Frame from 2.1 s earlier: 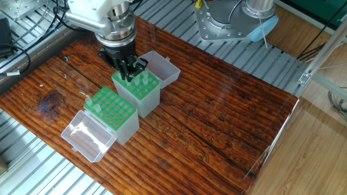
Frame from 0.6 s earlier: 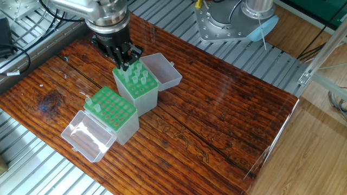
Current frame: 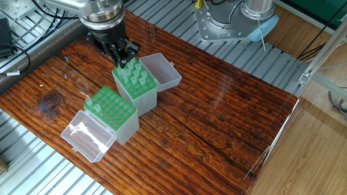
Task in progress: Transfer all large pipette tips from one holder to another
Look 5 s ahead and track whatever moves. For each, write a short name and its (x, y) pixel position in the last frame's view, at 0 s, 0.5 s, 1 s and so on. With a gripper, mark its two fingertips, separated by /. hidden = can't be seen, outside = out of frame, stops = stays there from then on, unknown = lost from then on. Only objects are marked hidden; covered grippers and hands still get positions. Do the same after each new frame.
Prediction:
clear large pipette tip: (126, 78) (123, 75) (120, 70) (117, 66) (113, 65) (103, 76) (93, 87) (89, 95) (93, 98) (98, 98) (100, 98)
gripper: (123, 63)/(121, 63) (120, 60)/(118, 59) (117, 54)/(115, 54) (113, 48)/(111, 47) (111, 49)/(108, 49) (102, 59)/(100, 58) (91, 69)/(89, 69) (86, 81)/(84, 80) (91, 82)/(89, 81) (96, 81)/(94, 81) (97, 81)/(95, 81)

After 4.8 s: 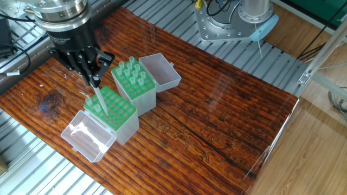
clear large pipette tip: (100, 98) (100, 98) (100, 99) (99, 100) (100, 101) (104, 108) (111, 125) stops
gripper: (97, 81)/(95, 81) (97, 81)/(95, 81) (97, 82)/(95, 82) (96, 83)/(94, 82) (96, 84)/(94, 84) (101, 85)/(93, 83) (104, 84)/(94, 82) (105, 82)/(94, 80) (109, 74)/(100, 72) (109, 71)/(101, 69) (112, 72)/(104, 69)

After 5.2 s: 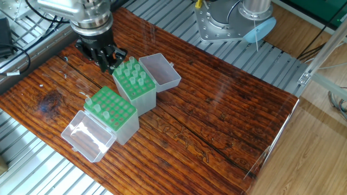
gripper: (114, 72)/(105, 70) (118, 73)/(109, 71) (122, 73)/(113, 71) (124, 73)/(115, 71) (123, 73)/(114, 70) (123, 74)/(114, 71) (123, 74)/(116, 72) (121, 73)/(118, 72) (121, 72)/(118, 71) (121, 71)/(117, 69) (121, 67)/(117, 65)

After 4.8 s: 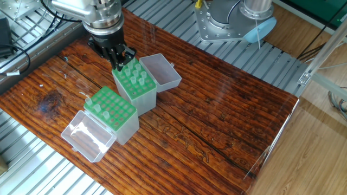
clear large pipette tip: (122, 80) (122, 78) (119, 74) (115, 68) (112, 62) (111, 58) (108, 61) (105, 77) (103, 90) (102, 102) (104, 106)
gripper: (121, 68)/(117, 67) (120, 64)/(116, 63) (116, 60)/(112, 59) (111, 54)/(107, 53) (108, 45)/(104, 44) (105, 41)/(101, 40) (105, 48)/(101, 46) (102, 61)/(97, 60) (100, 74)/(96, 73) (100, 86)/(95, 85) (103, 90)/(98, 89)

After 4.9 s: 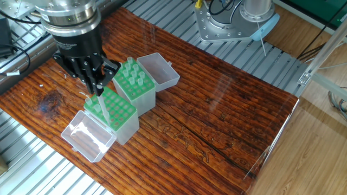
clear large pipette tip: (103, 107) (109, 106) (110, 105) (110, 106) (110, 106) (110, 107) (110, 108) (110, 108) (116, 124) (119, 132) (119, 132)
gripper: (101, 90)/(97, 88) (105, 89)/(101, 88) (108, 88)/(104, 87) (109, 88)/(104, 87) (108, 90)/(104, 88) (108, 91)/(103, 89) (107, 91)/(103, 90) (110, 92)/(102, 90) (113, 92)/(103, 89) (114, 90)/(103, 88) (117, 78)/(108, 76)

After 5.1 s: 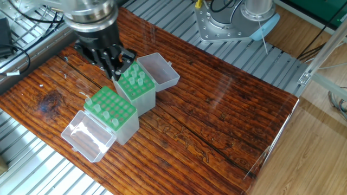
gripper: (121, 76)/(113, 74) (124, 76)/(116, 74) (128, 76)/(120, 74) (130, 75)/(121, 74) (136, 79)/(127, 78) (143, 80)/(134, 79) (146, 79)/(138, 78) (148, 78)/(137, 77) (148, 79)/(137, 78) (148, 81)/(137, 80) (147, 81)/(136, 81)

